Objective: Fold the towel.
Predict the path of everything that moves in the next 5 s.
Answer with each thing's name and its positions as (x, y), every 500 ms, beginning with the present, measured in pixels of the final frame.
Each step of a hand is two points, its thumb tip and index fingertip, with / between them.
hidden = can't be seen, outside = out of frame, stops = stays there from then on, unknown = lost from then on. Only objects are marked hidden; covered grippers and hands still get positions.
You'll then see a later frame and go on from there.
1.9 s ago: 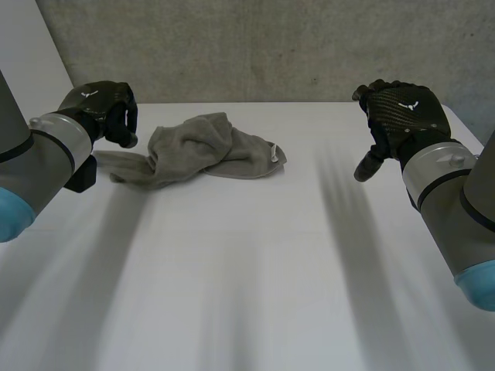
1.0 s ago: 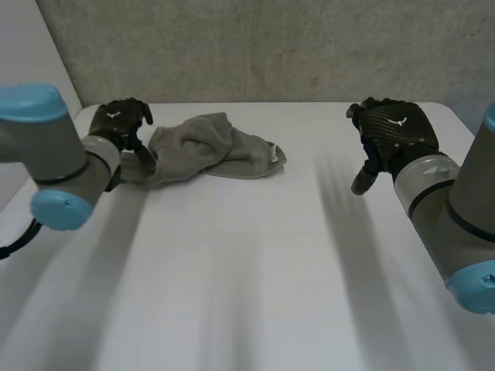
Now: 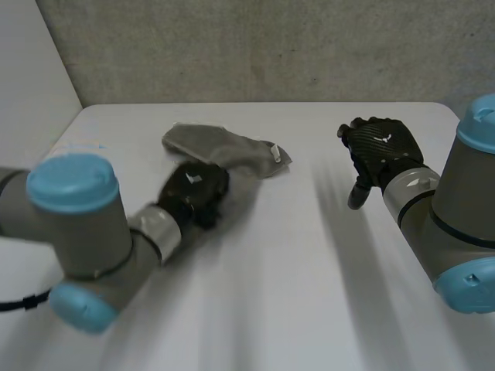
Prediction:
grey towel: (219, 176) (234, 216) (250, 255) (255, 270) (254, 269) (232, 265) (221, 259) (217, 70) (221, 127) (225, 185) (223, 196)
left hand: (209, 223)/(223, 195) (217, 250)/(232, 210) (226, 277)/(242, 224) (227, 281)/(242, 236) (225, 271)/(236, 247) (164, 281)/(176, 249) (125, 249)/(137, 221) (87, 53)/(95, 28) (98, 127)/(105, 109) (108, 202)/(116, 189) (104, 216)/(112, 205)
right hand: (353, 206)/(340, 135) (337, 223)/(317, 172) (321, 241)/(294, 209) (312, 253)/(280, 221) (308, 262)/(272, 216) (291, 230)/(238, 183) (276, 241)/(237, 223) outside outside (287, 216)/(242, 185) (254, 217)/(232, 202)

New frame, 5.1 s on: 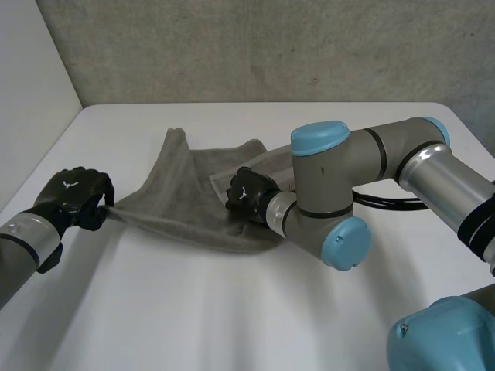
grey towel: (223, 196) (234, 185) (235, 188) (236, 192) (237, 186) (239, 165) (241, 144) (182, 160) (224, 229) stops
left hand: (103, 216)/(111, 205) (97, 213)/(104, 202) (97, 213)/(104, 203) (97, 214)/(103, 204) (88, 200)/(94, 190) (67, 166)/(73, 155) (46, 131)/(52, 119) (2, 68)/(12, 54) (81, 150)/(91, 140) (87, 172)/(98, 162) (90, 176)/(101, 165)
right hand: (246, 217)/(229, 206) (350, 213)/(329, 188) (326, 220)/(307, 201) (302, 228)/(285, 214) (306, 214)/(288, 201) (350, 168)/(330, 148) (394, 122)/(372, 95) (465, 77)/(437, 46) (372, 227)/(337, 168) (303, 342)/(259, 270) (304, 333)/(261, 267)

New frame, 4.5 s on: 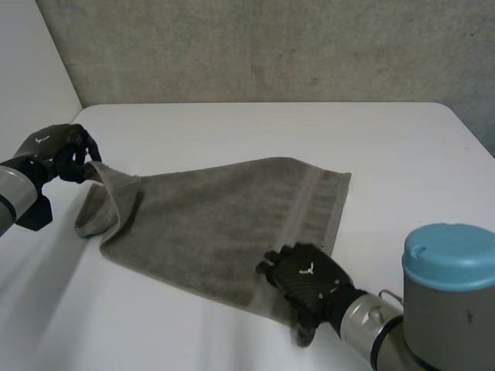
grey towel: (224, 230) (224, 230) (224, 230) (224, 230) (224, 230) (224, 230) (223, 227) (237, 200) (251, 172) (227, 113) (235, 171)
left hand: (87, 172)/(98, 162) (90, 176)/(101, 165) (93, 181)/(103, 169) (95, 185)/(105, 173) (95, 185)/(105, 173) (97, 187)/(107, 175) (97, 187)/(107, 175) (92, 142)/(102, 130) (88, 98)/(98, 85) (88, 63)/(95, 49) (87, 148)/(95, 137)
right hand: (303, 342)/(259, 270) (304, 333)/(261, 267) (306, 324)/(262, 264) (307, 315)/(264, 261) (310, 344)/(267, 281) (306, 328)/(264, 269) (302, 305)/(269, 265) (332, 202)/(307, 170) (362, 100)/(346, 75) (351, 96)/(333, 73) (377, 177)/(354, 154)

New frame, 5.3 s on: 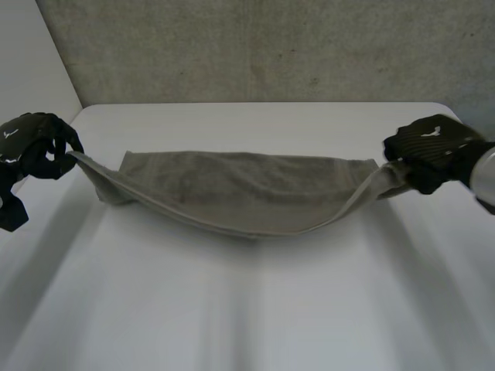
grey towel: (243, 189) (266, 196) (267, 192) (264, 185) stops
left hand: (71, 162)/(80, 152) (105, 170)/(114, 161) (120, 164)/(126, 152) (123, 147)/(129, 136) (123, 158)/(128, 113) (120, 177)/(125, 129) (120, 191)/(126, 145) (121, 205)/(127, 161) (120, 209)/(126, 164) (119, 205)/(124, 158) (119, 204)/(124, 156)
right hand: (415, 184)/(391, 158) (416, 173)/(398, 150) (394, 170)/(383, 149) (387, 165)/(379, 145) (387, 155)/(387, 100) (401, 193)/(380, 140) (399, 205)/(381, 158) (397, 217)/(383, 177) (403, 222)/(389, 181) (414, 222)/(398, 177) (413, 218)/(399, 182)

